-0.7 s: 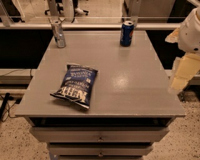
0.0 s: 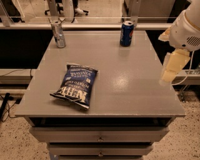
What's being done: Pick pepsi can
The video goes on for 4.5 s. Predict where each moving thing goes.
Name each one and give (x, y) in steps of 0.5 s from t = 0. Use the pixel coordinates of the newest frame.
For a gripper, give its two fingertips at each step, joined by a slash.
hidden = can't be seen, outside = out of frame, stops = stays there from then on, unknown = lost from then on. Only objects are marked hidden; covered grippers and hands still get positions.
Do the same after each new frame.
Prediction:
robot gripper: (163, 84)/(159, 38) (151, 76)/(152, 36) (139, 68)/(145, 33) (138, 62)/(148, 31) (136, 52)/(154, 29) (130, 46)/(150, 28) (124, 41)/(145, 26) (120, 39)/(138, 26) (116, 38)/(132, 27) (118, 36)/(122, 31)

